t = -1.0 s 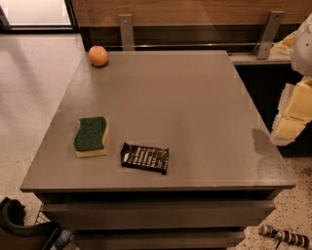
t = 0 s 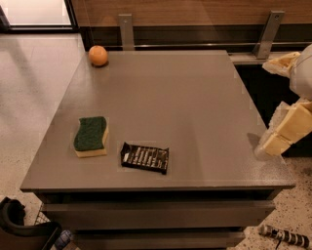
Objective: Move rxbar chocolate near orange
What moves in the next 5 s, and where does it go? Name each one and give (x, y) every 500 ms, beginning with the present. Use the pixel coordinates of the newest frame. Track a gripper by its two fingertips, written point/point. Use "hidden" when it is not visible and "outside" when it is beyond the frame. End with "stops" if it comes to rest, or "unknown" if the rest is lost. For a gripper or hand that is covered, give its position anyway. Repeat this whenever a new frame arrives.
robot gripper: (260, 155)/(264, 66) (239, 163)/(249, 77) (213, 167)/(230, 85) (206, 166)/(225, 84) (197, 168)/(217, 87) (183, 171)/(203, 93) (167, 177)/(187, 104) (155, 181)/(173, 112) (149, 183)/(167, 118) (147, 180)/(166, 119) (145, 176)/(164, 121)

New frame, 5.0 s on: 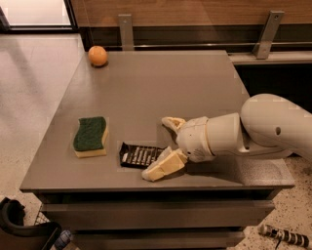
black rxbar chocolate bar: (143, 157) (142, 153) (144, 145) (149, 132) (158, 110) (156, 76) (142, 45) (132, 41) (127, 45) (125, 49) (124, 50)
robot gripper: (145, 176)/(164, 121) (144, 164)/(157, 127) (145, 151)/(151, 132) (150, 137)/(157, 121) (160, 114)/(167, 99) (157, 78)/(164, 66) (143, 46)/(148, 39) (133, 42)/(138, 35) (127, 46)/(133, 40) (125, 49)/(130, 43) (123, 50)/(129, 44)

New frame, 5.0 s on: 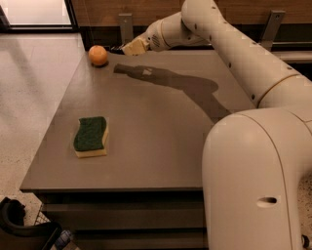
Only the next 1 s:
black rxbar chocolate bar: (124, 50) (129, 55) (133, 70)
robot gripper: (123, 50)/(129, 44) (124, 51)/(134, 42) (117, 60)/(145, 37)

